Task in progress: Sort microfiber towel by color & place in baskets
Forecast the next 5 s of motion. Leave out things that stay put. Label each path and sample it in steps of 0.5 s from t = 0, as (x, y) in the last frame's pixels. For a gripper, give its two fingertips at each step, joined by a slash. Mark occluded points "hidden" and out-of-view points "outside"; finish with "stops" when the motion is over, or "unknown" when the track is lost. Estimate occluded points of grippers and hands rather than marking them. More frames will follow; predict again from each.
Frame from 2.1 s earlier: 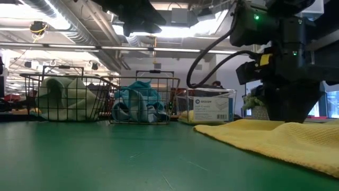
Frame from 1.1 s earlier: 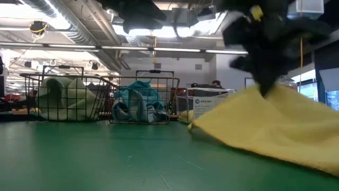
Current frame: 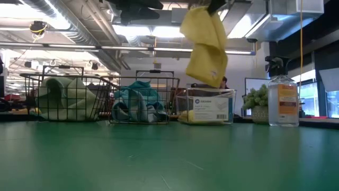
yellow microfiber towel: (206, 47) (202, 69) (203, 87) (204, 96) (201, 96) stops
robot's left gripper: (160, 16)/(163, 8) (160, 16)/(163, 8) (160, 16)/(163, 8) (160, 16)/(163, 8) (160, 16)/(163, 8) (159, 15)/(162, 6) outside outside outside (90, 8)/(89, 8) (94, 30)/(94, 30)
robot's right gripper: (208, 15)/(208, 15) (199, 34)/(199, 34) (205, 71)/(205, 71) (197, 79)/(198, 79) (195, 78)/(195, 78) (196, 75)/(198, 75) (206, 47)/(207, 48) (220, 16)/(220, 20) (248, 13)/(247, 18) (263, 18)/(259, 25) (258, 38)/(253, 44)

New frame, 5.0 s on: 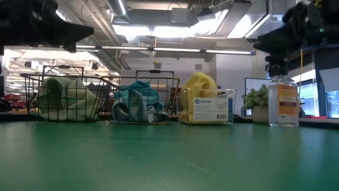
robot's left gripper: (94, 30)/(94, 30) (96, 37)/(96, 37) (96, 57)/(96, 57) (94, 57)/(94, 57) (95, 58)/(95, 58) (95, 58)/(95, 58) (95, 58)/(95, 58) (90, 36)/(90, 36) stops
robot's right gripper: (258, 38)/(253, 44) (258, 58)/(253, 65) (257, 77)/(255, 82) (257, 79)/(255, 83) (257, 79)/(255, 84) (257, 79)/(255, 84) (257, 78)/(255, 83) (265, 63)/(259, 70) (270, 43)/(263, 51) stops

